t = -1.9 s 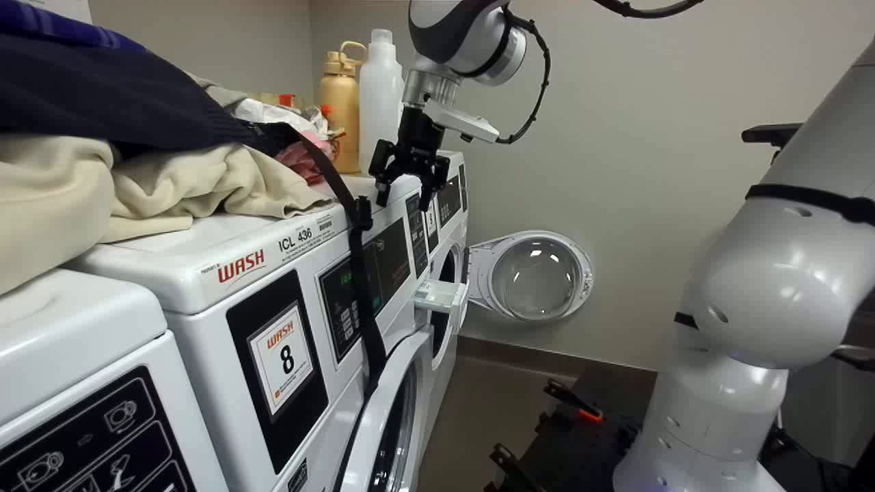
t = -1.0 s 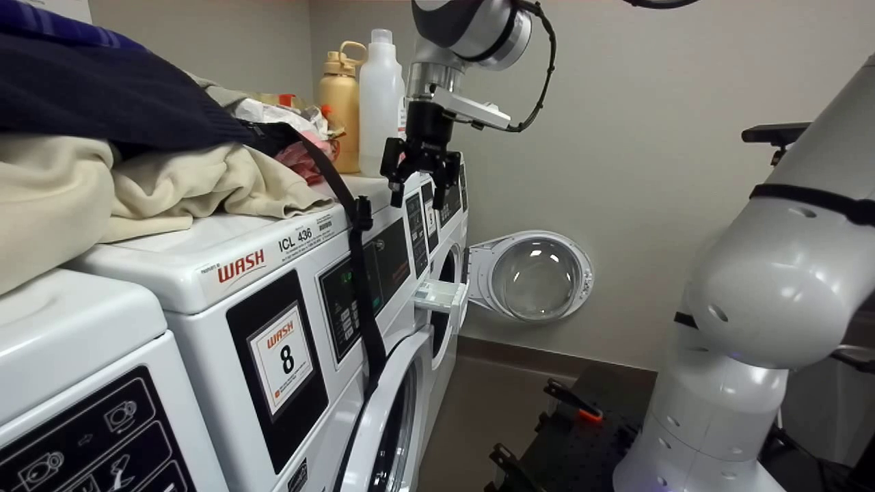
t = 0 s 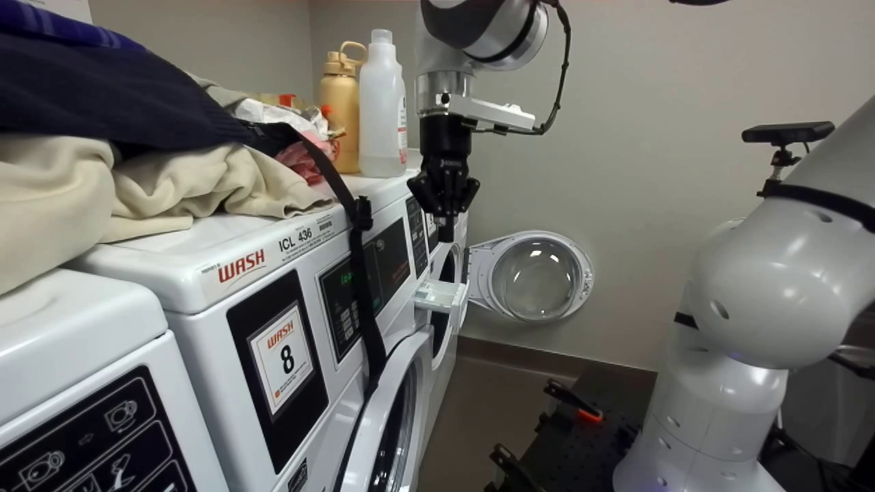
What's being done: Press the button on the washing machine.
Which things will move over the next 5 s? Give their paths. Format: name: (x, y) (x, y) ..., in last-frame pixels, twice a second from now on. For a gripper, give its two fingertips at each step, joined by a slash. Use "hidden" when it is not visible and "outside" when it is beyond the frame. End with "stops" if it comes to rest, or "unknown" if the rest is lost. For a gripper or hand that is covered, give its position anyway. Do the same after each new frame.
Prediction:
gripper: (444, 242)/(444, 242) (438, 276)/(438, 276) (436, 296)/(436, 296) (418, 283)/(418, 283) (412, 295)/(411, 295) (393, 303)/(392, 303) (373, 313)/(372, 313) (364, 313)/(363, 313) stops

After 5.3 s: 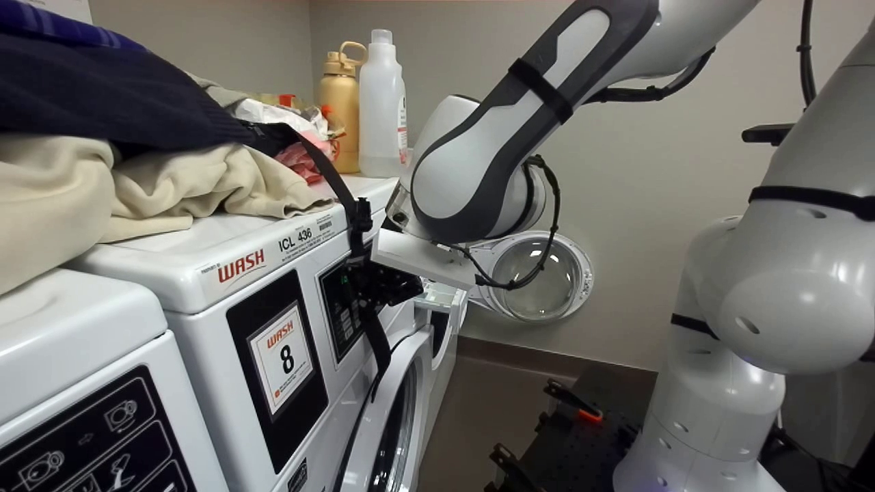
gripper: (364, 315)/(364, 315) (364, 315)/(364, 315) (373, 311)/(372, 311) (388, 302)/(387, 302) (390, 296)/(390, 296) (390, 306)/(390, 306) (370, 306)/(370, 306) (362, 308)/(361, 308) (362, 308)/(362, 308) (370, 306)/(369, 306) (388, 288)/(387, 288)

